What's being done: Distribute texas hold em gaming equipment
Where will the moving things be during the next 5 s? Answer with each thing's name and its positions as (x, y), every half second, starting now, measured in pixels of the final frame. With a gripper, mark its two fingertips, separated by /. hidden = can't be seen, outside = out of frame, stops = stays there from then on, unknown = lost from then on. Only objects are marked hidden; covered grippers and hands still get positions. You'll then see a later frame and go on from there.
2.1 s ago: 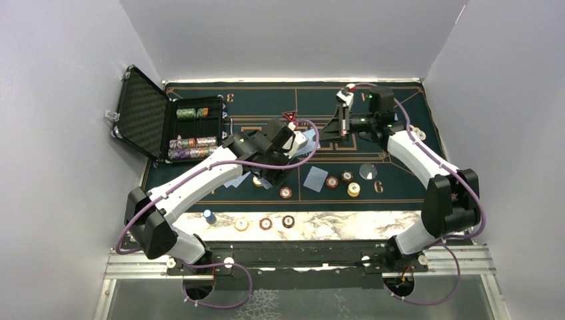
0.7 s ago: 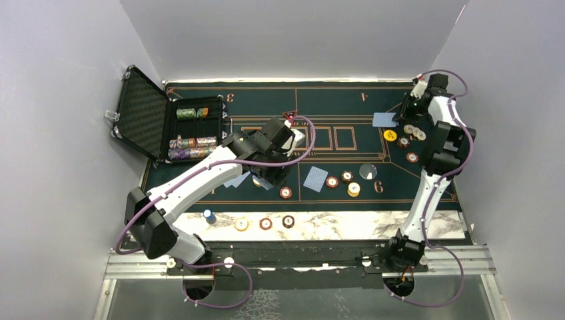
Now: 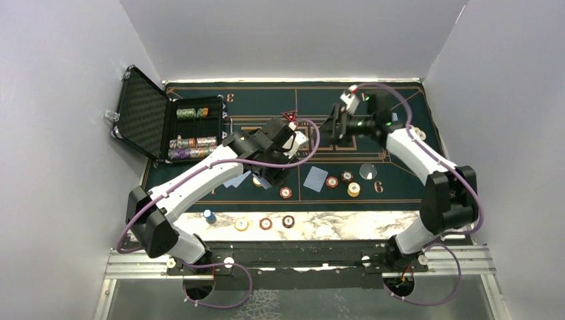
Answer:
blue-backed playing card: hidden hidden hidden hidden hidden hidden hidden hidden (317, 164) (315, 186) (314, 184)
right gripper: (320, 129)/(323, 141) (290, 155)/(295, 165) (283, 162)/(287, 169) (285, 160)/(287, 163) (294, 153)/(296, 157) (296, 150)/(299, 156) (293, 152)/(296, 159) (305, 148)/(307, 151) (324, 159)/(326, 161) (322, 174)/(325, 177) (307, 164)/(311, 170)

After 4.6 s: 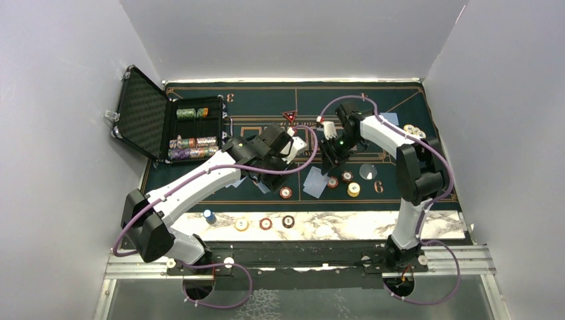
right gripper: (321, 171)/(326, 174) (303, 163)/(308, 169) (290, 158)/(295, 167) (290, 160)/(294, 169) (299, 172)/(306, 179) (306, 184)/(320, 190) (300, 170)/(314, 177) (292, 153)/(296, 162) (283, 164)/(287, 170) (288, 159)/(291, 164) (294, 155)/(296, 159)

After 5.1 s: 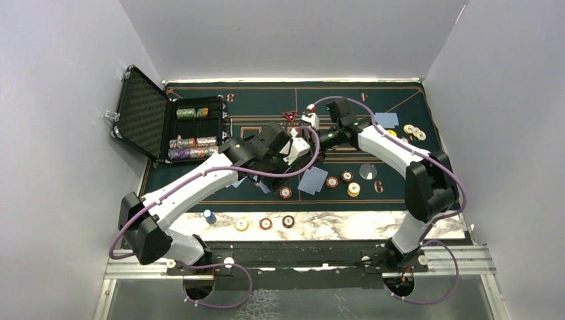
right gripper: (295, 154)/(297, 157) (294, 154)/(297, 161) (293, 155)/(296, 163) (292, 157)/(295, 161) (296, 152)/(298, 155) (295, 148)/(298, 156) (290, 153)/(295, 163) (289, 157)/(292, 163) (287, 160)/(289, 163) (295, 141)/(297, 144) (307, 117)/(308, 119)

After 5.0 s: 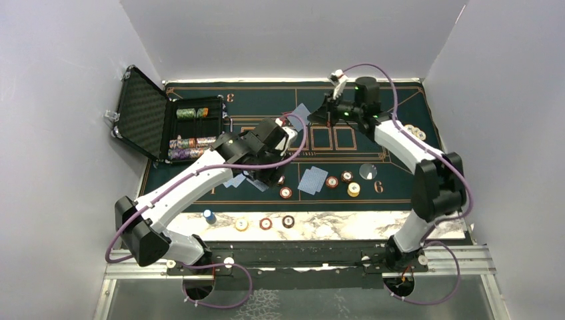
deck of blue-backed cards: (259, 180) (247, 169) (240, 162) (239, 161) (238, 161) (242, 161) (264, 168) (272, 169) (276, 172) stops
blue-backed playing card: (299, 117) (276, 131) (261, 139) (257, 138) (253, 138) (251, 137) hidden hidden hidden hidden hidden
left gripper: (263, 183)/(260, 176) (251, 171)/(249, 165) (244, 164)/(242, 158) (243, 163)/(241, 157) (242, 162)/(240, 156) (246, 163)/(243, 157) (268, 172)/(264, 165) (275, 174)/(272, 167) (279, 176)/(276, 169) stops
right gripper: (307, 117)/(308, 118) (281, 132)/(282, 134) (268, 140)/(270, 143) (273, 137)/(277, 144) (278, 135)/(285, 144) (291, 129)/(301, 140) (307, 136)/(312, 148) (301, 145)/(304, 155) (291, 155)/(294, 163) (297, 149)/(298, 153) (305, 145)/(308, 152)

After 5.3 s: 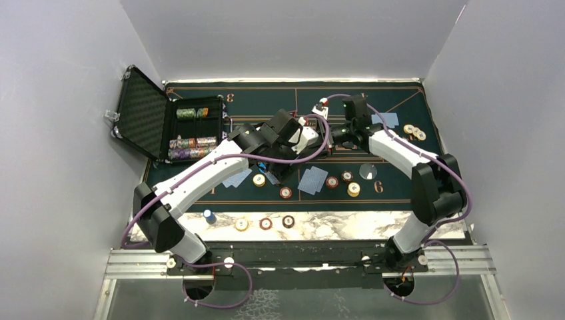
deck of blue-backed cards: (276, 173) (276, 173) (275, 174) (273, 175) (260, 167) (251, 163) (255, 164) (270, 170) (278, 173) stops
left gripper: (280, 178)/(276, 171) (280, 178)/(276, 171) (279, 178)/(275, 171) (276, 179)/(273, 172) (265, 170)/(261, 163) (255, 166)/(252, 159) (259, 167)/(256, 160) (274, 174)/(271, 167) (282, 177)/(278, 170) stops
right gripper: (302, 147)/(305, 154) (301, 148)/(303, 152) (305, 141)/(306, 144) (312, 129)/(313, 132) (279, 126)/(280, 129) (273, 140)/(275, 144) (293, 130)/(298, 137) (319, 127)/(325, 136) (302, 145)/(306, 155) (297, 149)/(299, 155) (301, 147)/(302, 150)

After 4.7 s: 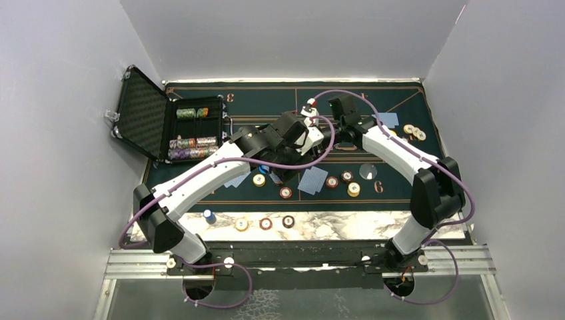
deck of blue-backed cards: (279, 173) (279, 173) (277, 174) (277, 174) (277, 174) (277, 174) (276, 175) (260, 179) (251, 177) (249, 177) (264, 172)
blue-backed playing card: hidden hidden hidden hidden hidden hidden hidden (306, 109) (298, 134) (296, 141) (297, 139)
left gripper: (282, 178)/(279, 171) (282, 178)/(279, 171) (281, 178)/(277, 171) (281, 179)/(277, 171) (281, 179)/(277, 171) (281, 179)/(277, 171) (280, 179)/(276, 172) (264, 181)/(261, 174) (255, 179)/(252, 172) (253, 179)/(250, 171) (268, 176)/(264, 169)
right gripper: (297, 149)/(298, 152) (302, 146)/(304, 150) (305, 144)/(308, 152) (303, 146)/(306, 154) (302, 148)/(304, 153) (300, 149)/(302, 152) (305, 145)/(307, 148) (315, 110)/(316, 112) (302, 135)/(303, 138) (298, 143)/(299, 148) (316, 132)/(323, 137)

